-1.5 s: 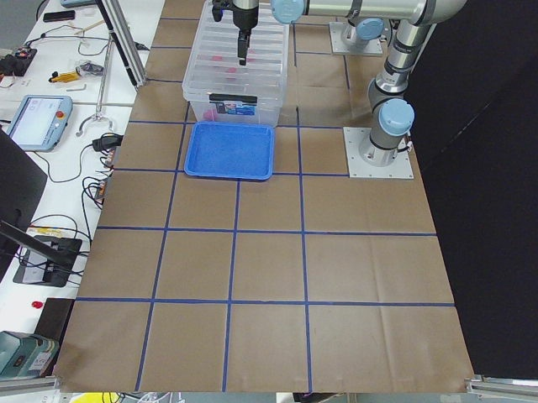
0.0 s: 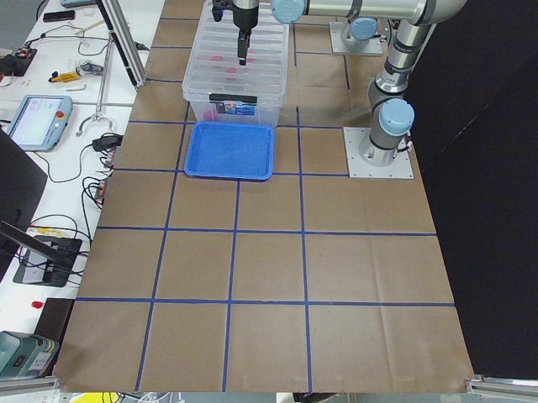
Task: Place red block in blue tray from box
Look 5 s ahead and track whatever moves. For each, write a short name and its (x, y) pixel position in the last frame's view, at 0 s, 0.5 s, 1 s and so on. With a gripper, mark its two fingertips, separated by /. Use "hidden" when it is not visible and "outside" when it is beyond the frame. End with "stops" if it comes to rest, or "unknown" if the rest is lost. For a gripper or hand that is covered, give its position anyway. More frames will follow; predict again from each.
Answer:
clear ribbed box lid: (240, 46) (240, 46) (240, 45) (241, 44) (241, 41) (241, 38) (243, 32) (244, 25) (244, 20) stops
robot's left gripper: (243, 65)/(247, 48) (243, 65)/(247, 48) (243, 65)/(247, 48) (243, 65)/(247, 48) (243, 65)/(247, 48) (243, 65)/(247, 48) (242, 66)/(248, 50) (239, 70)/(251, 55) (236, 71)/(255, 60) (234, 68)/(258, 63) (232, 66)/(256, 66)
robot's right gripper: outside outside (253, 3)/outside (257, 7)/outside (258, 5)/outside outside outside outside outside outside outside

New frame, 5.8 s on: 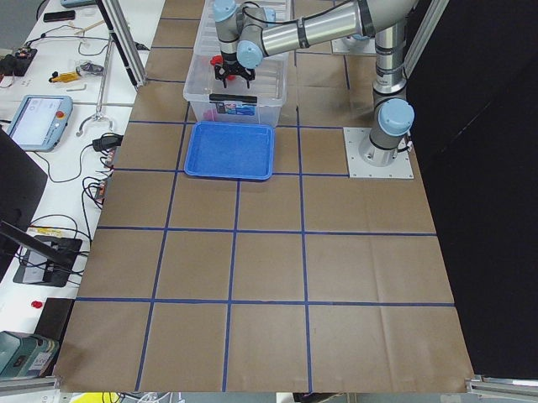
red block: hidden hidden hidden hidden (236, 88) (234, 76) (232, 71) (229, 90) (227, 112) (228, 142) (227, 152)
robot's left gripper: (228, 87)/(249, 87) (232, 101)/(252, 102) (234, 106)/(253, 107) (239, 107)/(246, 108) (233, 93)/(241, 94) (233, 68)/(241, 68) (228, 74)/(237, 75) (223, 95)/(233, 96) (225, 115)/(234, 116) (226, 144)/(234, 145) (223, 148)/(233, 150)

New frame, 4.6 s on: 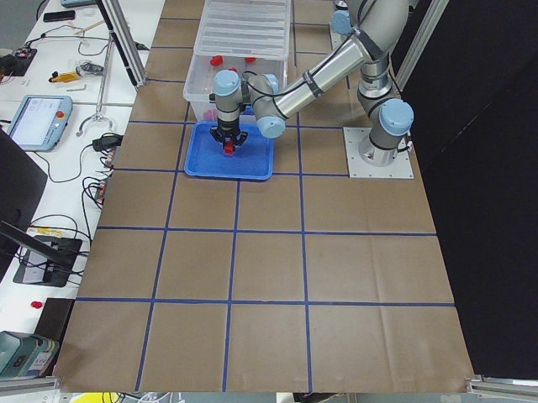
clear ribbed box lid: (245, 16) (245, 16) (245, 18) (244, 22) (243, 27) (242, 33) (242, 37) (241, 40) (241, 43) stops
robot's left gripper: (226, 147)/(234, 148) (221, 146)/(234, 149) (215, 119)/(239, 122) (220, 87)/(247, 87) (224, 71)/(250, 68) (230, 64)/(251, 54) (234, 62)/(244, 48) (237, 63)/(242, 47) (248, 63)/(252, 47) (250, 62)/(254, 44) (251, 60)/(255, 42)
robot's right gripper: outside outside outside outside outside outside outside outside (255, 4)/outside outside outside

